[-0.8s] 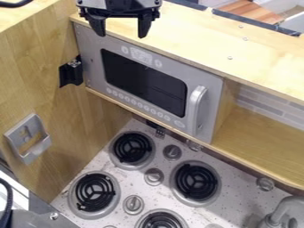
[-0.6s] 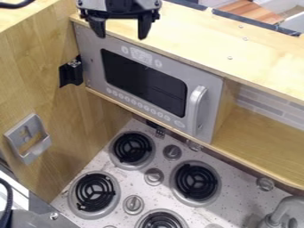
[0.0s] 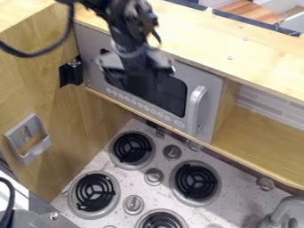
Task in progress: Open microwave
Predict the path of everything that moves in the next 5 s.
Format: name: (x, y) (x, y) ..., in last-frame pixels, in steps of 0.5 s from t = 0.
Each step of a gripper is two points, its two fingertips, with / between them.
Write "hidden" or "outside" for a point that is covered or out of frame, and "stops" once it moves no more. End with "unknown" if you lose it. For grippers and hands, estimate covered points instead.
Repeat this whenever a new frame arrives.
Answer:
grey microwave door: (147, 83) (147, 83) (147, 83) (146, 84) (141, 89) (136, 95) (133, 98) stops
black robot gripper: (119, 89)/(157, 92) (155, 103)/(190, 111) (169, 104)/(202, 113) (177, 106)/(209, 116) (165, 114)/(193, 124) (152, 123)/(176, 133) (142, 128)/(166, 139) (134, 129)/(166, 142) (140, 114)/(174, 129) (157, 77)/(198, 93) (174, 86)/(212, 100)

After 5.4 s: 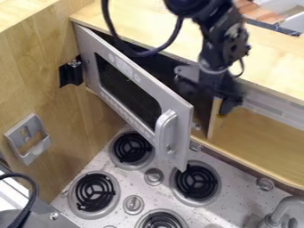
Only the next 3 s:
grey microwave door: (134, 97) (110, 110) (85, 121) (75, 123) (71, 124) (66, 125) (63, 125)
black robot gripper: (186, 103)/(222, 114) (147, 125)/(184, 132) (106, 139)/(145, 141) (88, 137)/(127, 139) (81, 132)/(121, 133) (75, 127)/(115, 128) (71, 124)/(111, 125)

